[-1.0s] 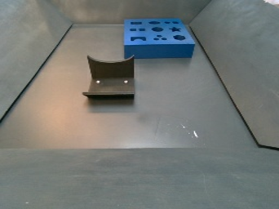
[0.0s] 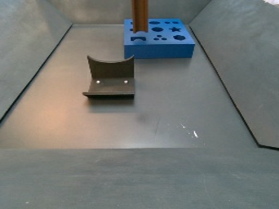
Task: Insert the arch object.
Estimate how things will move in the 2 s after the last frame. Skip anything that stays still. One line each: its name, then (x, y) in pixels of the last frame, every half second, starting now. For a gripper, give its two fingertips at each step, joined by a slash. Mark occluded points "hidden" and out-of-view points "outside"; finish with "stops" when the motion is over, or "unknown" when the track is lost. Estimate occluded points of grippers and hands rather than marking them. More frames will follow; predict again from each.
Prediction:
brown arch peg: (140, 12) (139, 15) (137, 18) (136, 23) (136, 26)
robot gripper: outside outside (126, 11)/(146, 10) (126, 16)/(145, 15) (126, 19)/(145, 18)

